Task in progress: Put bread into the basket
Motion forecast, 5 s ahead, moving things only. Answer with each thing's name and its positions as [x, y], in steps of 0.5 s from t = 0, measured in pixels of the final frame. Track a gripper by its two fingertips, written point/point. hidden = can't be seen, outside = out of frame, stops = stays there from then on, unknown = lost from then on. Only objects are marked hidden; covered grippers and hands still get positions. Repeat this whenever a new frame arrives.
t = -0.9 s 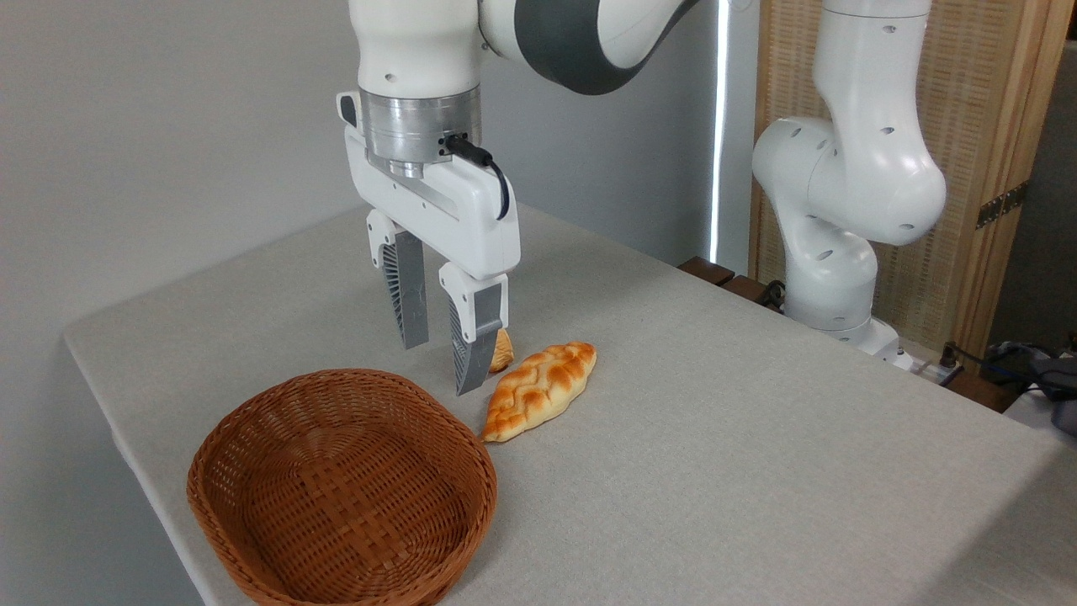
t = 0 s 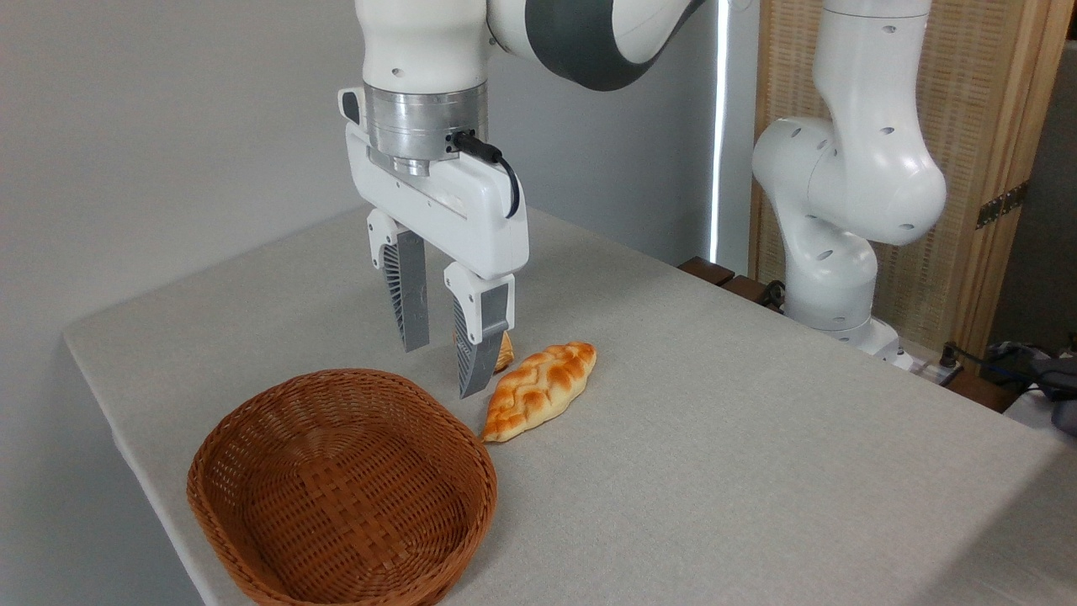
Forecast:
small muffin-shaped bread: [483, 340] [483, 340] [483, 340] [483, 340] [483, 340] [483, 340] [483, 340] [483, 340] [480, 338] [477, 336] [448, 322]
white gripper with gray fingers: [469, 396]/[414, 350] [469, 396]/[414, 350] [466, 398]/[412, 352] [459, 399]/[409, 353] [450, 374]/[412, 331] [467, 344]/[445, 304] [482, 345]/[459, 307] [497, 346]/[473, 311] [496, 341]/[476, 311] [491, 334]/[476, 311] [464, 315]/[451, 297]

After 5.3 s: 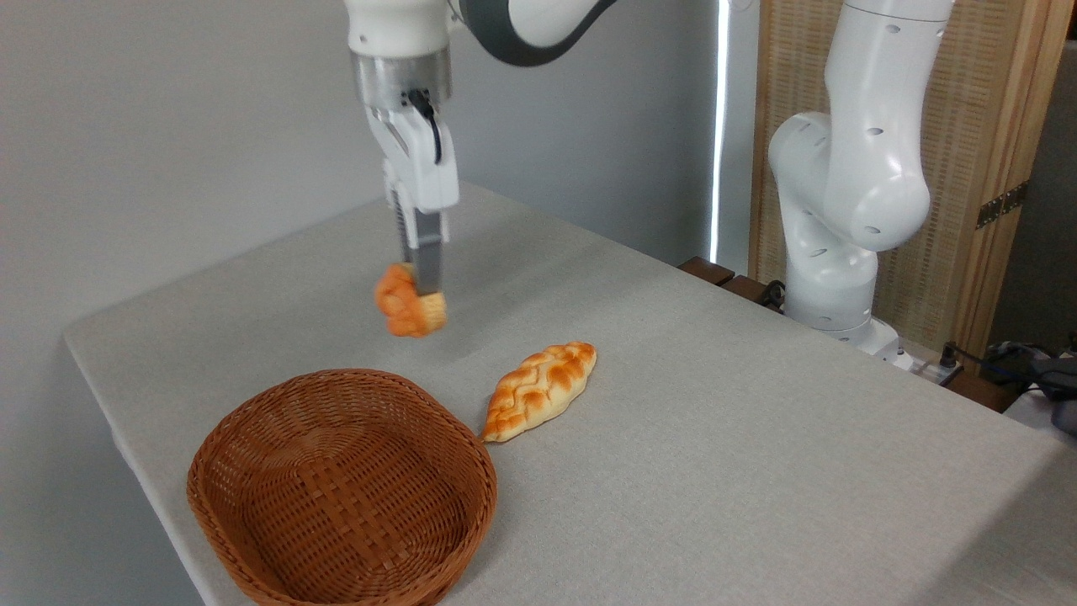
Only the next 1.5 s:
small muffin-shaped bread: [409, 301] [316, 345] [285, 424] [283, 470]
white gripper with gray fingers: [429, 293]/[414, 276] [343, 339]/[326, 316] [315, 413]/[297, 383] [321, 434]/[300, 387]

